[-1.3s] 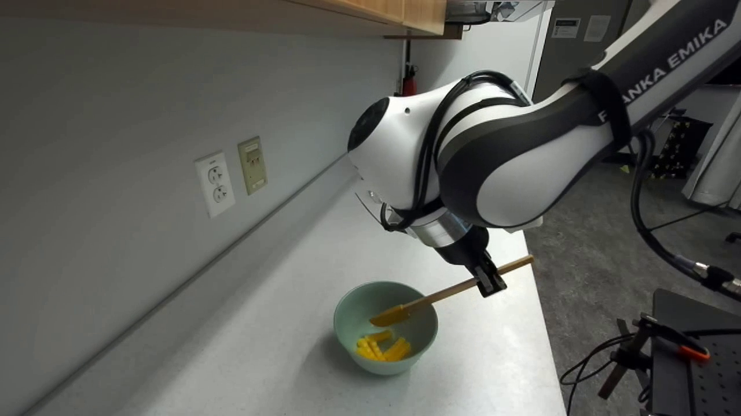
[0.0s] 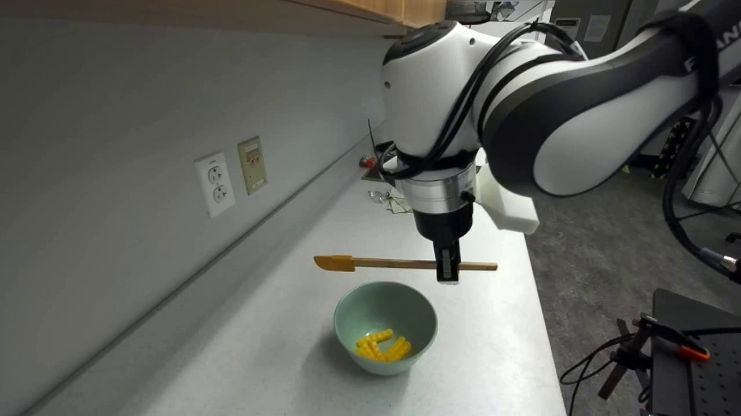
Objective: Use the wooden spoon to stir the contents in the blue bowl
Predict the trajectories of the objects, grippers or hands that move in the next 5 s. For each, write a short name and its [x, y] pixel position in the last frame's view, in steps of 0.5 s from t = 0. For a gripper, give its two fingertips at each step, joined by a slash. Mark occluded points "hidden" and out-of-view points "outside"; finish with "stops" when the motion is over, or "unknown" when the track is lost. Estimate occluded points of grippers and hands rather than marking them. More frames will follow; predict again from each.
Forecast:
yellow spatula with wooden handle: [399, 265] [388, 288] [379, 297] [367, 290] [359, 288] [349, 305] [326, 330] [317, 340] stops
blue-green bowl with yellow pieces: [386, 327] [382, 331] [375, 337] [362, 342] [355, 344] stops
gripper: [452, 278]/[452, 281] [439, 312]/[439, 315] [435, 323]/[435, 326] [421, 315]/[420, 318] [414, 319]/[414, 322] [415, 323]/[414, 328] [415, 308]/[411, 342] [415, 298]/[411, 347] [434, 297]/[433, 348] [459, 301]/[460, 356] [490, 280]/[493, 340]

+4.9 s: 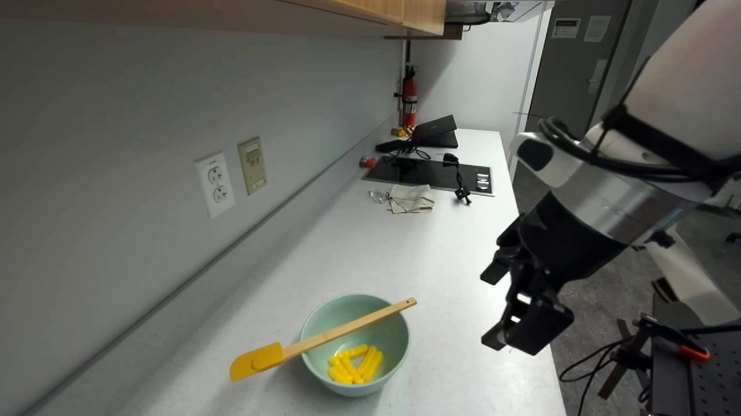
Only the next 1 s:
gripper: [486, 283]/[489, 342] [501, 269]/[507, 331] [501, 269]/[507, 331]

